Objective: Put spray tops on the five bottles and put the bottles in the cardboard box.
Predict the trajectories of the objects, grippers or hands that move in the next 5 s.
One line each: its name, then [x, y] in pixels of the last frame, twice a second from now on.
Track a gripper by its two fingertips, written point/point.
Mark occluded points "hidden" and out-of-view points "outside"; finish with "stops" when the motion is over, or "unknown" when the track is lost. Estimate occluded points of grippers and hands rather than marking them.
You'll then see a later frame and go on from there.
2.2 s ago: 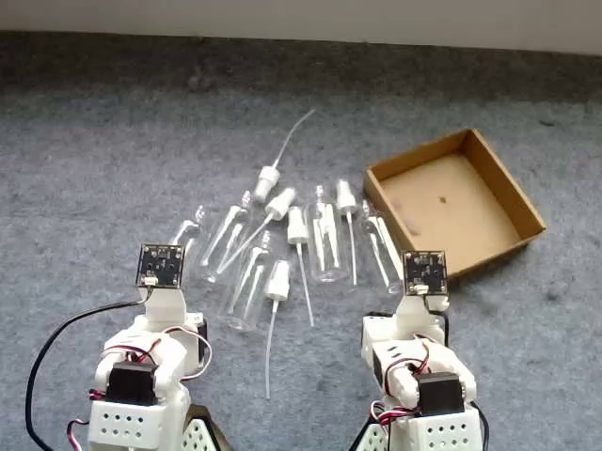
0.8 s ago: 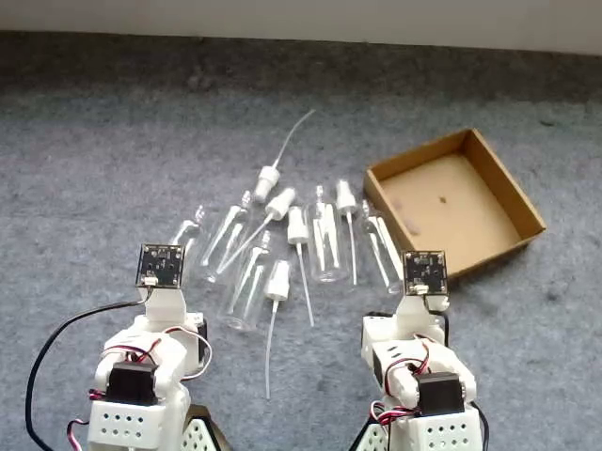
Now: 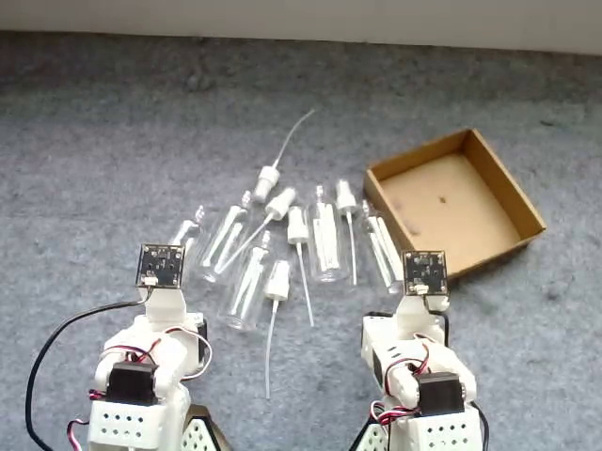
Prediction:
right gripper: [394, 319]/[407, 319] [393, 312]/[407, 313] [392, 300]/[406, 301] [389, 288]/[403, 287] [399, 278]/[416, 272] [409, 269]/[434, 261] [382, 259]/[415, 248] [359, 252]/[398, 238] [354, 246]/[396, 231] [353, 234]/[396, 221] [355, 244]/[395, 229]

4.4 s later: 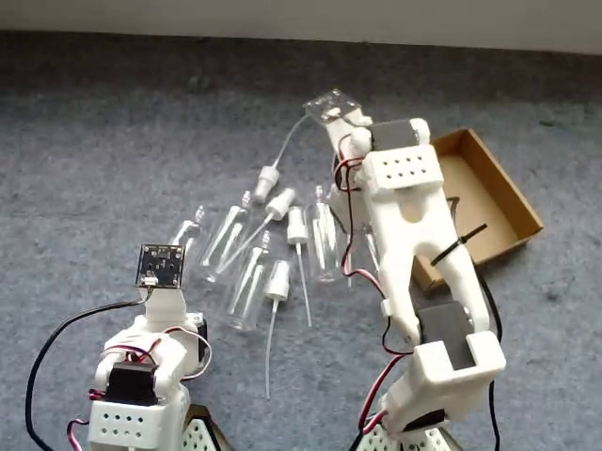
clear plastic bottle: [379, 250] [377, 249] [375, 249] [373, 248] [373, 250] [373, 251] [385, 251] [390, 280] [389, 315] [390, 343] hidden
right gripper: [353, 232]/[396, 219] [355, 242]/[395, 228] [357, 252]/[394, 236] [359, 260]/[393, 243] [360, 261]/[393, 243] [362, 262]/[392, 243] [372, 262]/[403, 240] [376, 291]/[408, 270] [373, 325]/[406, 307] [370, 351]/[403, 335] [367, 351]/[398, 333]

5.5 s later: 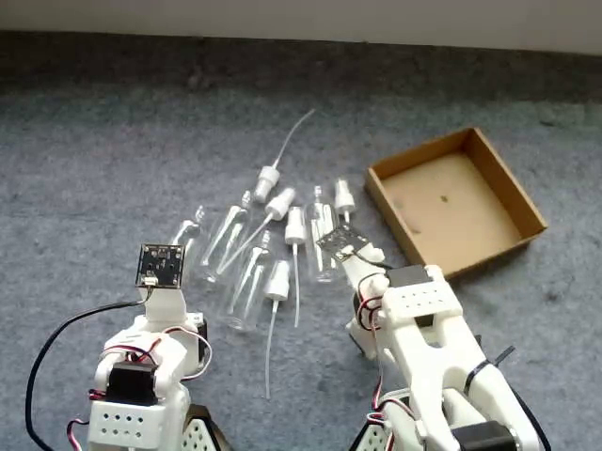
clear plastic bottle: [384, 336] [385, 328] [393, 287] [390, 281] [386, 275] [384, 271] stops
left gripper: [175, 318]/[188, 318] [175, 318]/[188, 318] [175, 318]/[188, 318] [165, 312]/[178, 314] [155, 306]/[168, 310] [157, 290]/[170, 297] [203, 241]/[218, 250] [239, 207]/[263, 223] [262, 208]/[289, 229] stops
right gripper: [369, 347]/[400, 328] [369, 338]/[402, 320] [373, 295]/[414, 280] [366, 283]/[410, 270] [360, 270]/[405, 261] [356, 260]/[402, 253] stops

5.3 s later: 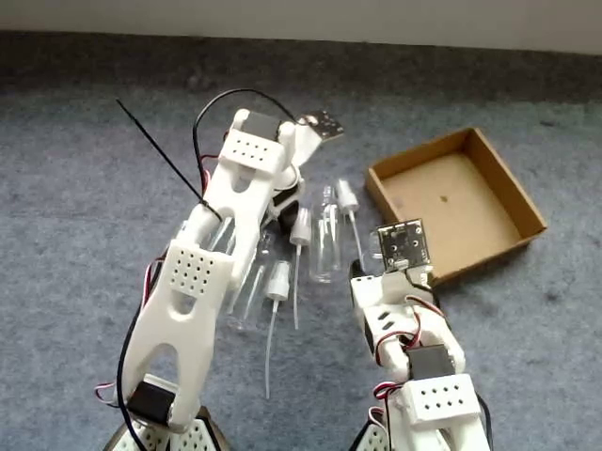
clear plastic bottle: [384, 271] [384, 271] [384, 271] [384, 265] [380, 249] [381, 234] [373, 238] [356, 245] [335, 254] [326, 259] [326, 259]
white spray top with tube: [266, 219] [266, 219] hidden hidden [191, 188] [186, 232] [189, 224] [240, 175] [270, 151] [276, 141] [282, 133]
left gripper: [262, 209]/[287, 233] [263, 210]/[287, 231] [268, 206]/[282, 218] [244, 155]/[261, 166] [215, 148]/[235, 158] [191, 182]/[217, 193] [185, 179]/[222, 192] [222, 143]/[268, 151] [243, 126]/[295, 130] [250, 118]/[302, 120] [258, 108]/[306, 109]
right gripper: [356, 260]/[402, 253] [356, 260]/[402, 253] [356, 260]/[402, 253] [356, 251]/[403, 244] [351, 234]/[399, 226] [347, 210]/[397, 200] [340, 213]/[386, 200] [321, 221]/[365, 204] [300, 234]/[340, 215] [292, 241]/[330, 222] [292, 241]/[330, 222]

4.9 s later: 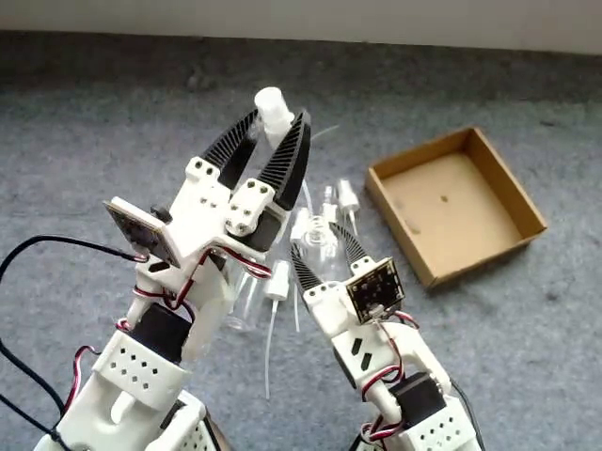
clear plastic bottle: [326, 259] [326, 259] [326, 259] [330, 258] [333, 256] [335, 257] [339, 259] [346, 261] [355, 257] [372, 246] [351, 222]
white spray top with tube: [282, 133] [304, 157] [316, 188] [319, 202] [318, 209] [321, 214] [328, 234] [338, 236] [349, 229] [369, 217] [350, 188]
left gripper: [258, 108]/[306, 109] [286, 135]/[330, 141] [302, 172]/[339, 179] [305, 187]/[341, 194] [305, 194]/[341, 201] [309, 199]/[344, 209] [316, 214]/[356, 223] [311, 213]/[367, 244] [292, 225]/[331, 246] [287, 242]/[309, 246] [302, 264]/[320, 276]
right gripper: [292, 241]/[330, 222] [292, 241]/[330, 222] [292, 241]/[330, 222] [297, 240]/[336, 220] [302, 238]/[341, 219] [304, 240]/[343, 221] [310, 240]/[350, 223] [317, 237]/[358, 220] [328, 233]/[368, 217] [341, 221]/[384, 209] [316, 200]/[364, 190]

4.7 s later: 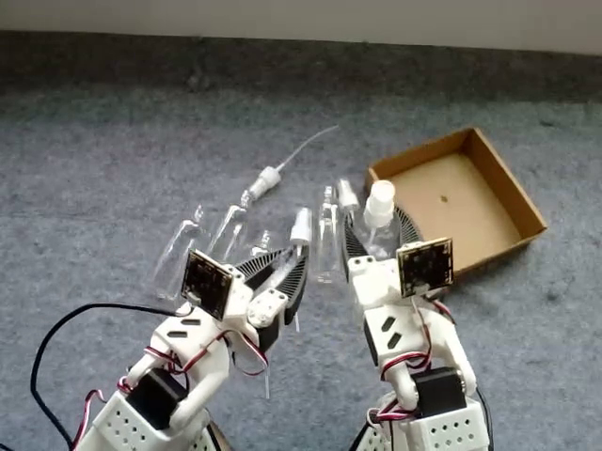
clear plastic bottle: [380, 241] [331, 210] [286, 229] [350, 207] [437, 185] [455, 171] hidden hidden hidden hidden hidden
white spray top with tube: [380, 211] [330, 172] [288, 205] [359, 200] [441, 171] [460, 148] [477, 132] [478, 124] [486, 125] hidden hidden
left gripper: [289, 249]/[308, 247] [311, 274]/[328, 295] [282, 259]/[302, 275] [271, 232]/[290, 236] [266, 227]/[283, 232] [247, 218]/[263, 222] stops
right gripper: [346, 214]/[392, 205] [295, 191]/[345, 179] [250, 211]/[298, 189] [322, 190]/[364, 172] [414, 163]/[457, 160] [435, 148]/[475, 150] [450, 134]/[487, 140] [450, 125]/[489, 132] [456, 130]/[494, 139] [455, 131]/[496, 141] [455, 132]/[499, 143]

